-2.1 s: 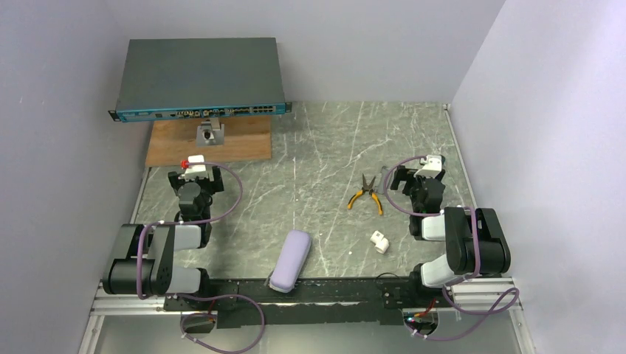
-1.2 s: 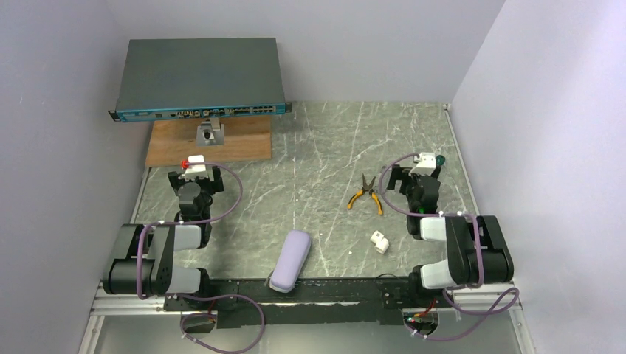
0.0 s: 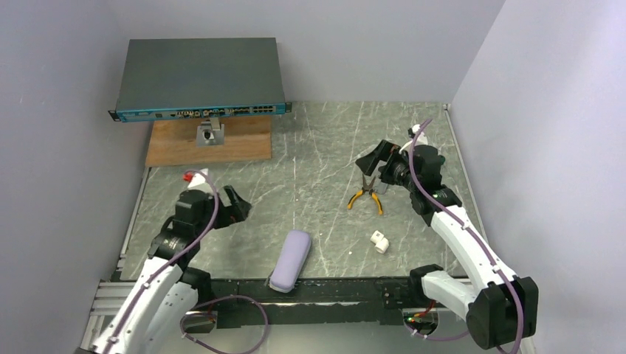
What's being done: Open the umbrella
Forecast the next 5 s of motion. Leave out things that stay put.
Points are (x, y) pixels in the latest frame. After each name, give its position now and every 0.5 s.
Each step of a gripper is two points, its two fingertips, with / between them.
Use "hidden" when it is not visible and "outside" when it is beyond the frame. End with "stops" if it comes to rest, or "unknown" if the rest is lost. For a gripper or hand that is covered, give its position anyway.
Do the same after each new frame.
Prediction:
lavender zippered umbrella case: (291, 261) (291, 261) (291, 261) (291, 261) (295, 257) (301, 251) (303, 250) (311, 237) (318, 222) (315, 223) (312, 221)
robot's left gripper: (225, 212)/(250, 205) (265, 232)/(290, 244) (282, 251)/(307, 264) (283, 259)/(302, 269) (289, 250)/(308, 260) (297, 242)/(315, 253) (294, 238)/(319, 253) (287, 233)/(313, 247) (282, 229)/(298, 245) (291, 230)/(299, 246) (301, 240)/(301, 241)
robot's right gripper: (357, 161)/(378, 168) (350, 178)/(372, 183) (352, 185)/(374, 189) (348, 198)/(369, 202) (331, 205)/(349, 210) (305, 226)/(322, 229) (306, 229)/(311, 230) (314, 219)/(321, 220) (324, 204)/(330, 204) (319, 205)/(323, 203) (317, 204)/(321, 202)

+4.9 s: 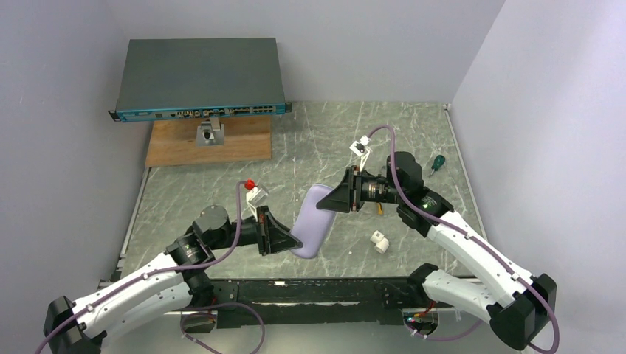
lavender zippered umbrella case: (313, 221) (304, 219) (292, 208) (280, 203) (258, 212) (259, 212) (285, 209) (296, 205) (302, 207) stops
robot's left gripper: (301, 240)/(301, 241) (293, 239)/(295, 241) (281, 223)/(284, 224) (271, 217)/(276, 217) (246, 224)/(253, 225) (251, 221)/(258, 222) (273, 221)/(279, 222) (282, 218)/(288, 220) (287, 220)/(293, 222) stops
robot's right gripper: (318, 204)/(321, 202) (318, 197)/(335, 192) (328, 215)/(346, 206) (315, 234)/(332, 216) (301, 250)/(319, 226) (294, 260)/(311, 234) (289, 269)/(301, 240) (285, 263)/(298, 235) (293, 260)/(303, 237) (297, 255)/(307, 233) (297, 249)/(304, 233)

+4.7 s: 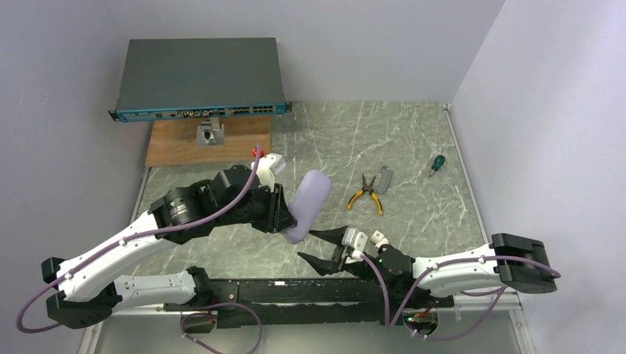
lavender zippered umbrella case: (306, 206) (306, 207) (307, 208) (307, 208) (307, 211) (307, 215) (303, 221) (296, 226) (295, 233) (294, 240) (294, 246)
robot's left gripper: (290, 220)/(295, 222) (291, 220)/(296, 222) (291, 221)/(296, 223) (291, 221)/(296, 223) (291, 223)/(296, 225) (289, 226)/(294, 229) (283, 231)/(288, 234) (276, 236)/(281, 240) (268, 243)/(272, 247) (276, 257)/(280, 260) (278, 261)/(282, 264)
robot's right gripper: (297, 253)/(306, 232) (297, 247)/(303, 233) (299, 242)/(302, 237) (300, 241)/(300, 240) (305, 238)/(306, 238) (310, 234)/(311, 234) (312, 233)/(312, 232) (316, 228)/(316, 228) (318, 219)/(318, 219) (318, 213)/(318, 212) (318, 224)/(318, 223)

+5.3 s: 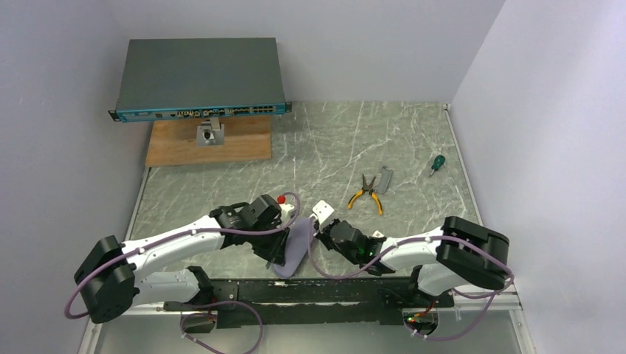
lavender zippered umbrella case: (293, 247) (297, 235) (297, 231) (295, 228) (295, 220) (295, 218) (295, 217) (298, 217) (297, 219) (293, 217) (292, 214)
robot's left gripper: (278, 260)/(283, 263) (265, 252)/(286, 259) (284, 269)/(291, 270) (286, 251)/(293, 251) (278, 233)/(288, 233) (273, 243)/(295, 240) (280, 237)/(294, 227) (297, 227)/(299, 225) (296, 228)/(297, 227) (287, 224)/(289, 224) (283, 222)/(284, 222)
robot's right gripper: (317, 225)/(317, 225) (322, 221)/(323, 221) (327, 224)/(328, 224) (324, 236)/(324, 235) (307, 250)/(307, 250) (301, 252)/(301, 251) stops

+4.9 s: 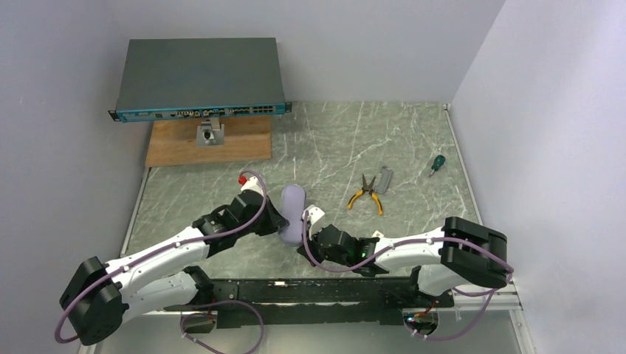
lavender zippered umbrella case: (292, 215) (290, 212) (291, 215) (291, 223) (287, 228) (285, 228) (285, 225) (286, 226) (288, 226) (292, 227) (293, 227)
robot's left gripper: (284, 222)/(285, 221) (278, 216)/(279, 216) (279, 221)/(280, 221) (280, 228)/(281, 229) (276, 236)/(277, 236) (275, 234)/(276, 233) (259, 221)/(283, 215) (218, 220)/(246, 218) (203, 222)/(229, 221) stops
robot's right gripper: (298, 249)/(299, 249) (294, 241)/(295, 241) (303, 229)/(303, 228) (309, 225)/(310, 225) (312, 234)/(332, 217) (325, 228)/(350, 215) (328, 226)/(354, 215) (299, 220)/(325, 206) (256, 227)/(277, 214) (283, 240)/(305, 228) (290, 235)/(314, 223)

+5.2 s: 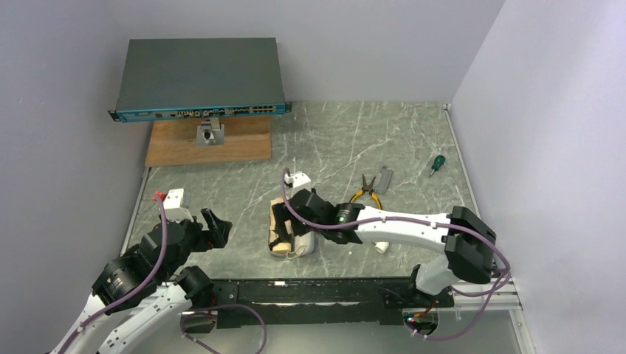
lavender zippered umbrella case: (292, 227) (292, 227) (292, 227) (289, 227) (285, 227) (285, 227) (276, 228) (248, 233) (234, 238) stops
folded beige and black umbrella: (281, 226) (281, 226) (281, 226) (279, 218) (277, 201) (316, 208) (311, 219) (277, 219) (268, 224) (293, 219) (305, 218)
robot's right gripper: (276, 229)/(300, 218) (267, 222)/(291, 215) (271, 228)/(291, 224) (276, 226)/(284, 224) (269, 206)/(279, 204) (321, 205)/(331, 203) (311, 220)/(321, 216) (271, 218)/(280, 215) (263, 226)/(272, 222) (292, 219)/(317, 214) (301, 213)/(328, 209)

